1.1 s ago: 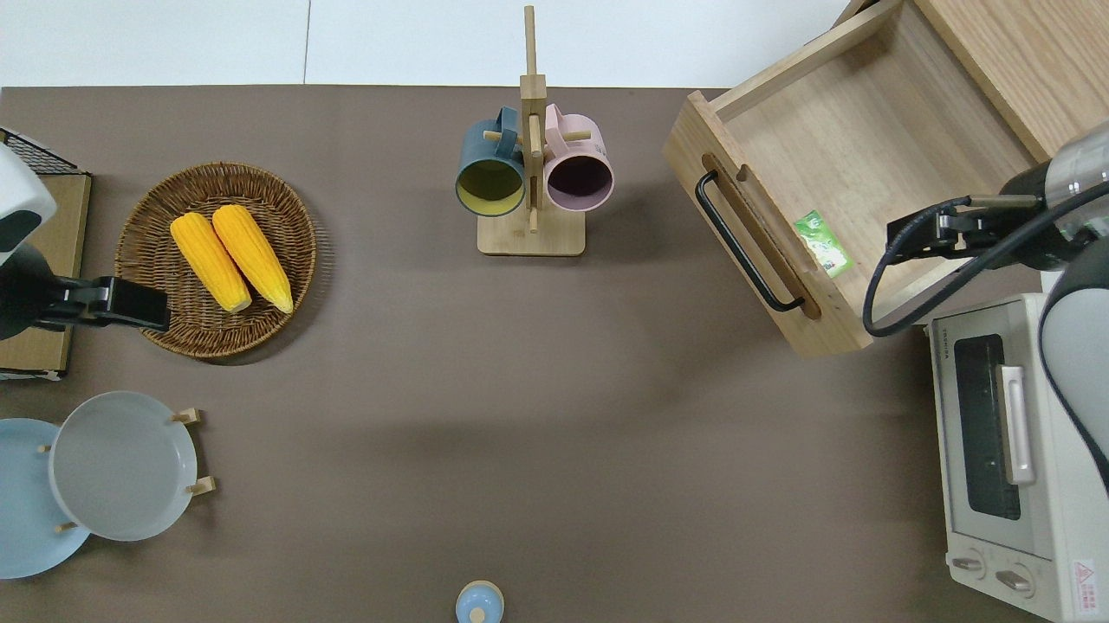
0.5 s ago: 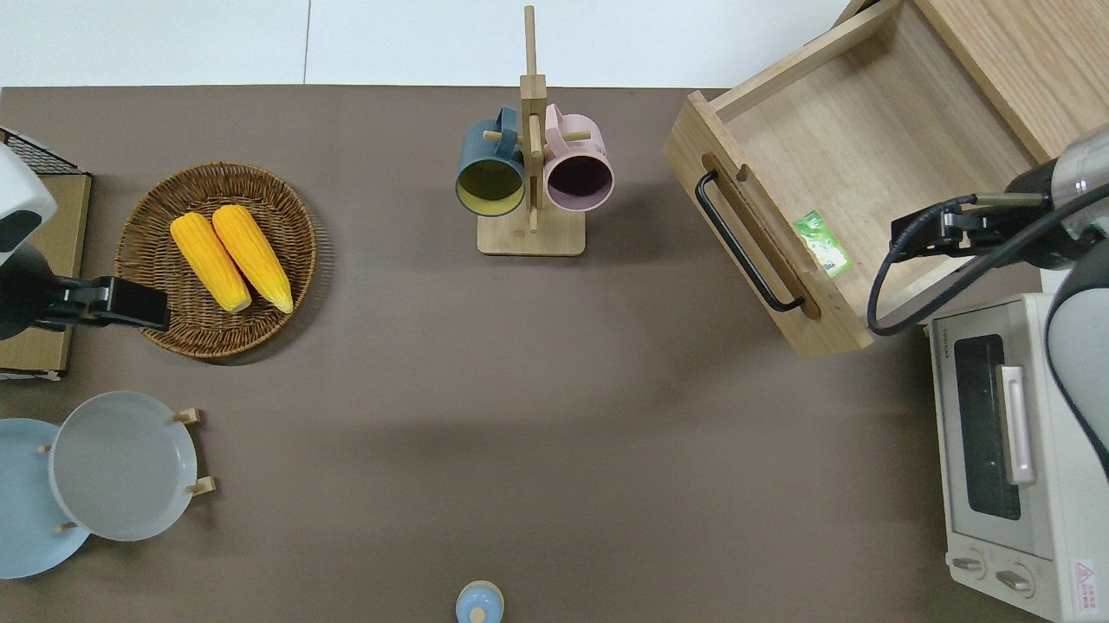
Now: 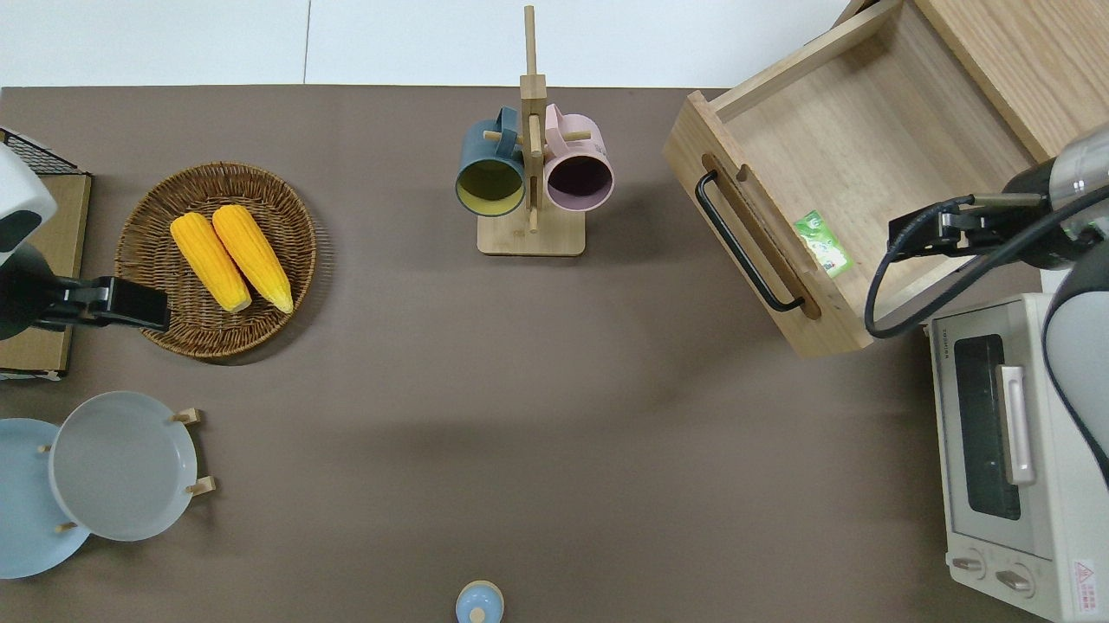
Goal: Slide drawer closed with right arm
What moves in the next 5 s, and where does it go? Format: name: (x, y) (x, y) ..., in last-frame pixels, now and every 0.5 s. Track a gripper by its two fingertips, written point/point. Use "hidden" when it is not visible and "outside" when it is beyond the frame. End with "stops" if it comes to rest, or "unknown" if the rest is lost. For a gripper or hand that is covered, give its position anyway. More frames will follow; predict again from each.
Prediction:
wooden drawer with black handle: (854, 183) (854, 183) (854, 183) (854, 183) (854, 183) (854, 183) (854, 183) (854, 183) (854, 183) (856, 182) (884, 165)
right gripper: (965, 227)/(965, 244) (981, 227)/(981, 245) (998, 228)/(998, 245) (974, 232)/(975, 249) (870, 243)/(874, 259) (766, 254)/(773, 269) (718, 254)/(727, 268) (719, 245)/(728, 258) (721, 235)/(729, 249) (747, 220)/(755, 233) (795, 192)/(804, 205)

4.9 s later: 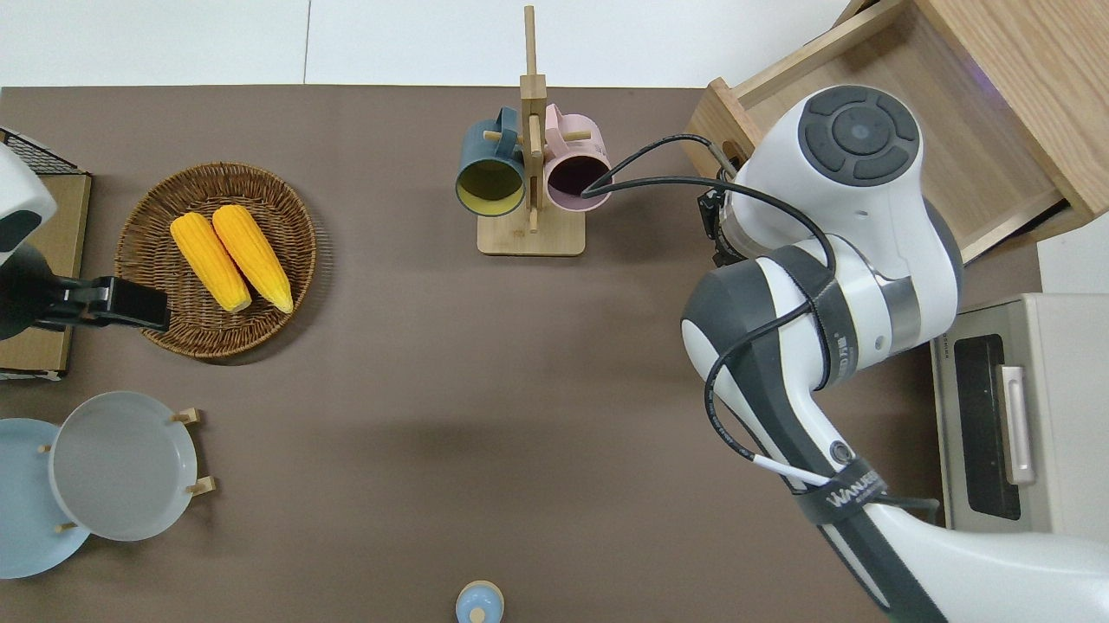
wooden drawer with black handle: (877, 170) (927, 139) (979, 109) (1013, 89) (1038, 74) stops
right gripper: (788, 196)/(797, 209) (839, 166)/(847, 180) (888, 139)/(897, 153) (924, 122)/(933, 136) (953, 113)/(962, 126) (953, 113)/(962, 126) (950, 118)/(959, 131) (931, 155)/(939, 170) (911, 193)/(919, 208) (899, 227)/(905, 244) (893, 255)/(898, 272)

